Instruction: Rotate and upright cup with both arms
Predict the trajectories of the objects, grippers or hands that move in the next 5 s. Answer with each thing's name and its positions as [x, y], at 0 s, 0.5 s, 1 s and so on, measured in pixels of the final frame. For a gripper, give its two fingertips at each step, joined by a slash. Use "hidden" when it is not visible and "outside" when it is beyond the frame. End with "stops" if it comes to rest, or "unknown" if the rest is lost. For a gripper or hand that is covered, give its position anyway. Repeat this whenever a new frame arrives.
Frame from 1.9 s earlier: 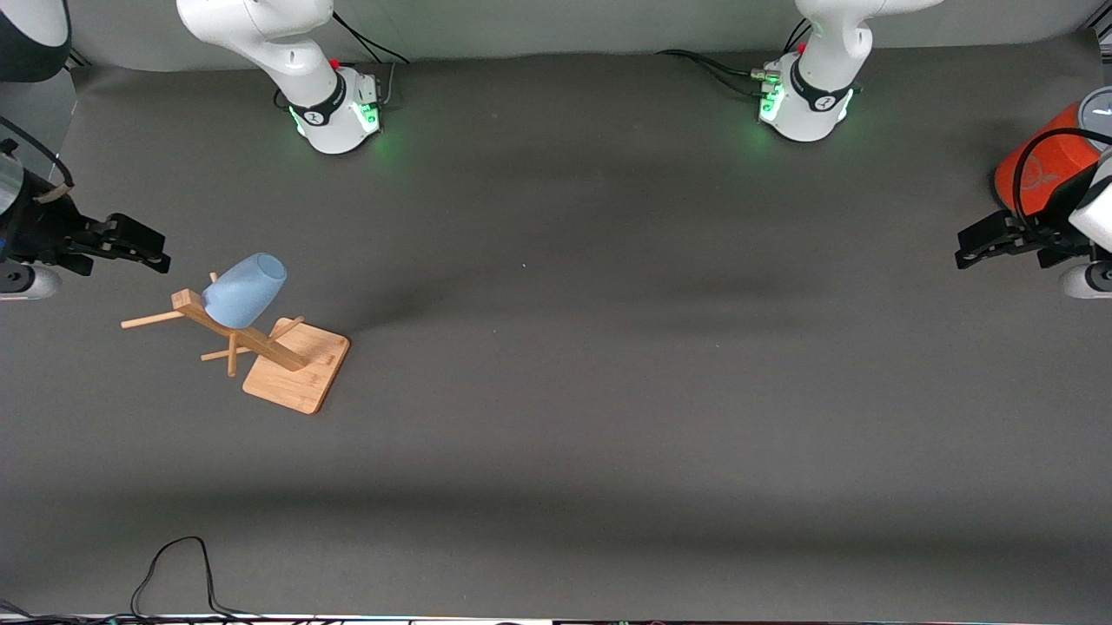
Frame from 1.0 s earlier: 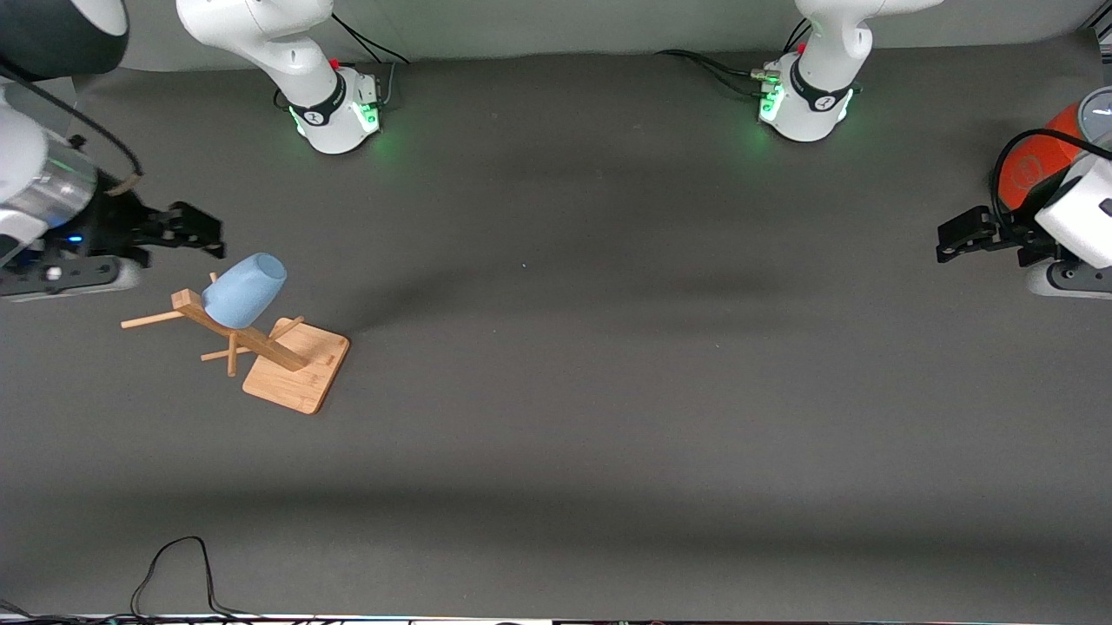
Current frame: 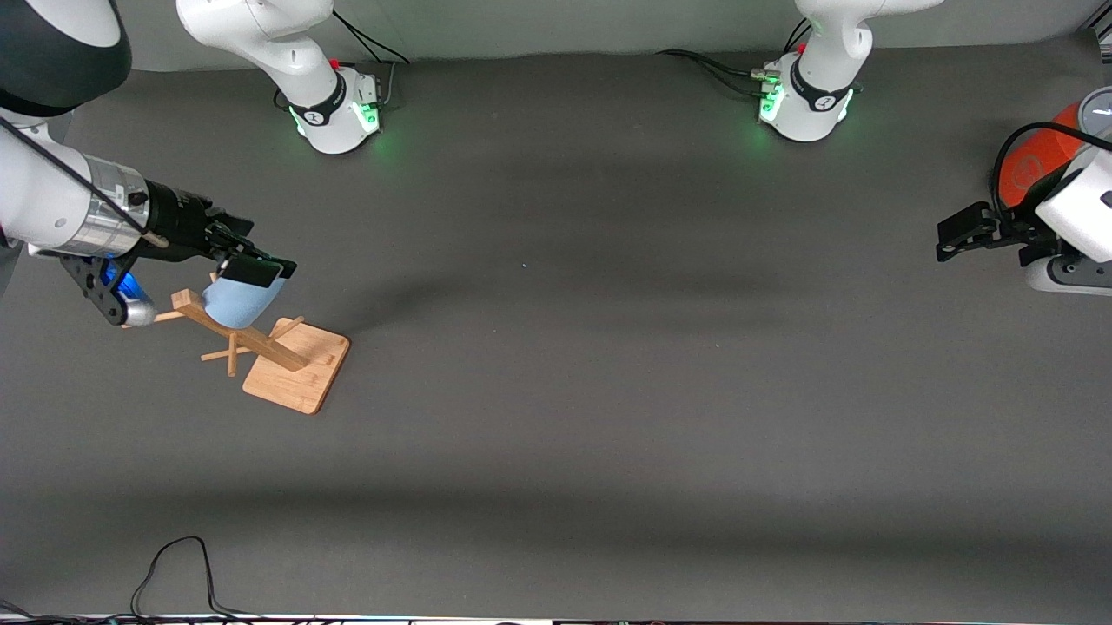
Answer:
light blue cup: [245, 290] [245, 290] [245, 290] [245, 290] [245, 290] [245, 290] [245, 290] [248, 291] [254, 282] [261, 260] [351, 273]
robot's right gripper: [251, 232]/[291, 269] [235, 213]/[269, 262] [245, 223]/[279, 270] [252, 243]/[284, 288] [262, 251]/[294, 293] [259, 260]/[283, 292] [258, 261]/[283, 292] [262, 263]/[286, 295] [272, 255]/[294, 290] [274, 229]/[296, 267] [339, 219]/[362, 258]

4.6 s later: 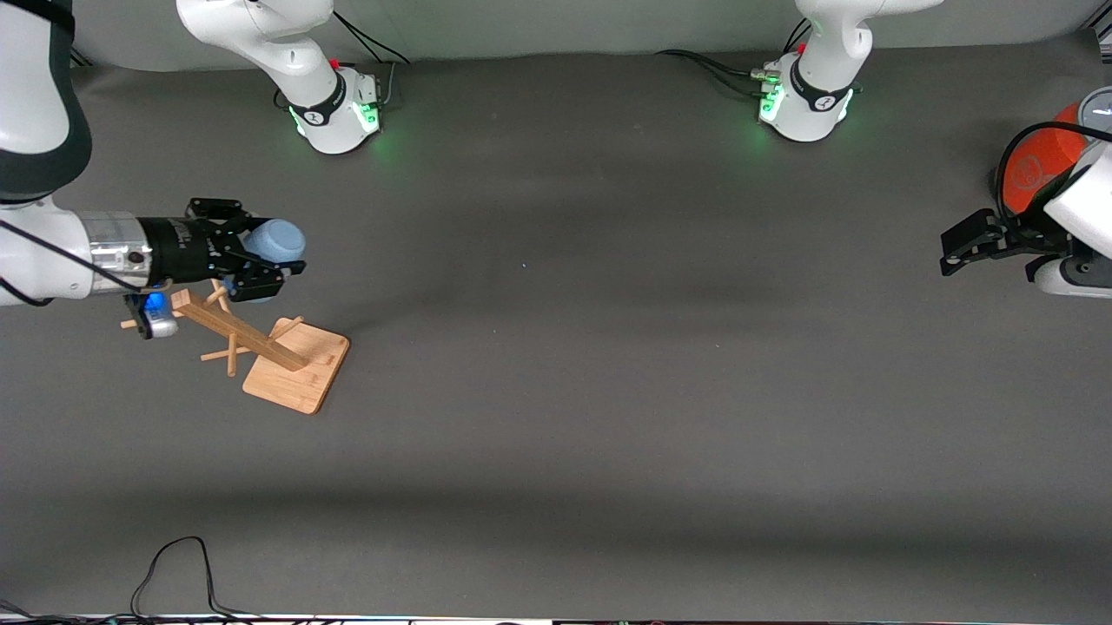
light blue cup: [262, 255] [375, 278] [489, 302] [594, 344] [631, 357] [645, 365] [671, 382] [693, 396] [710, 404] [726, 409] [741, 413]
robot's left gripper: [947, 269]/[1026, 275] [947, 269]/[1026, 275] [947, 270]/[1026, 275] [948, 270]/[1027, 275] [952, 272]/[1030, 277] [951, 274]/[1027, 278] [942, 262]/[1015, 260] [920, 259]/[986, 248] [856, 332]/[905, 291] [793, 446]/[821, 396] [743, 454]/[768, 408]
robot's right gripper: [281, 227]/[303, 265] [364, 223]/[386, 261] [503, 272]/[526, 306] [607, 329]/[632, 354] [636, 339]/[661, 357] [633, 338]/[666, 360] [610, 315]/[653, 338] [445, 299]/[498, 311] [326, 298]/[384, 296] [269, 295]/[328, 289] [213, 274]/[273, 263]

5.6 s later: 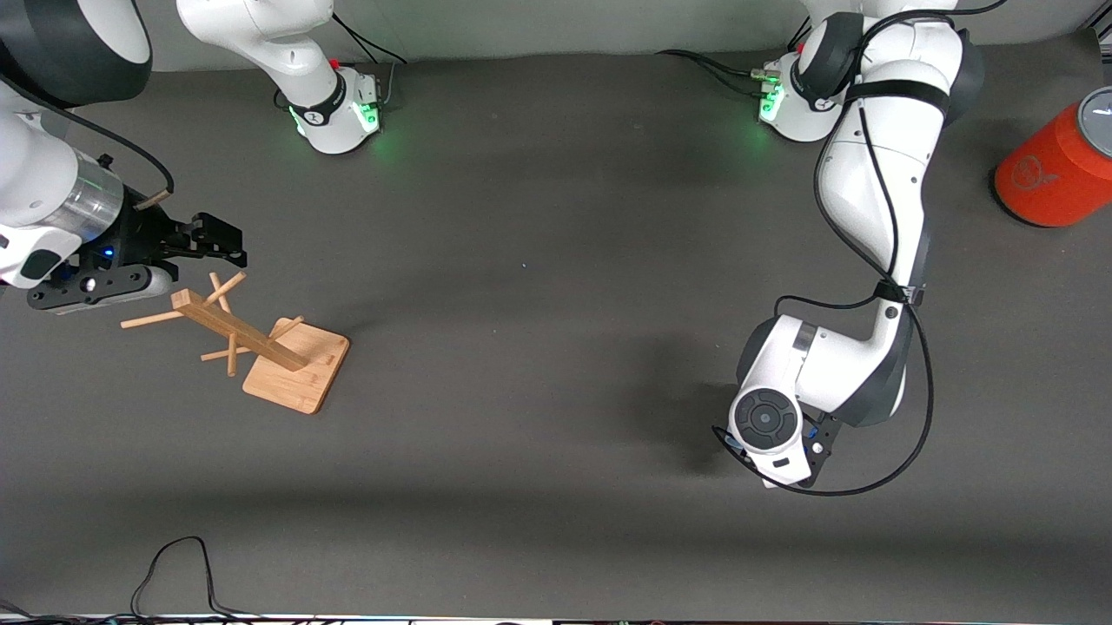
light blue cup: [752, 418] [737, 395] [704, 377] hidden hidden [644, 306] [634, 294] [624, 282] stops
robot's left gripper: [756, 443]/[773, 405] [764, 409]/[770, 397] [729, 370]/[732, 365] [670, 331]/[672, 326] [651, 309]/[651, 304] [642, 283]/[641, 279] [632, 269]/[632, 264] [622, 271]/[623, 248] [615, 270]/[627, 223] [658, 285]/[696, 241] [899, 326]/[971, 297]
robot's right gripper: [179, 274]/[242, 261] [170, 275]/[233, 263] [160, 272]/[223, 261] [164, 271]/[228, 260] [143, 272]/[210, 261] [135, 273]/[203, 262] [128, 274]/[196, 264] [129, 274]/[196, 264] [124, 274]/[192, 264] [107, 271]/[174, 263] [99, 271]/[167, 262]

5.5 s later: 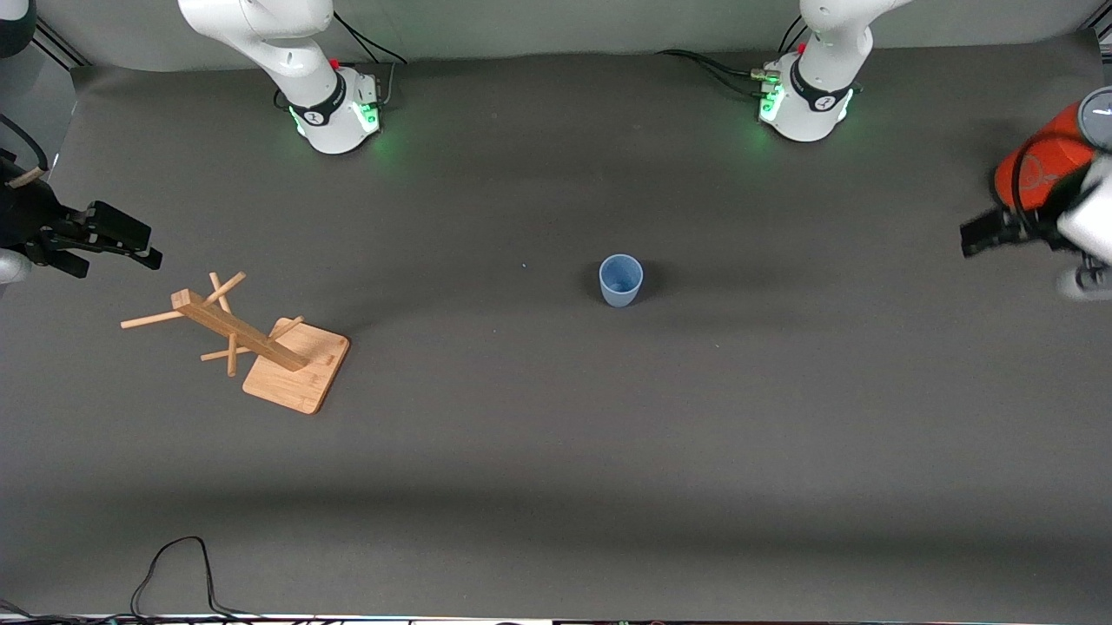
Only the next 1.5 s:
robot's left gripper: [968, 250]/[1049, 243] [994, 214]/[1072, 213] [993, 211]/[1070, 214] [981, 210]/[1059, 215]

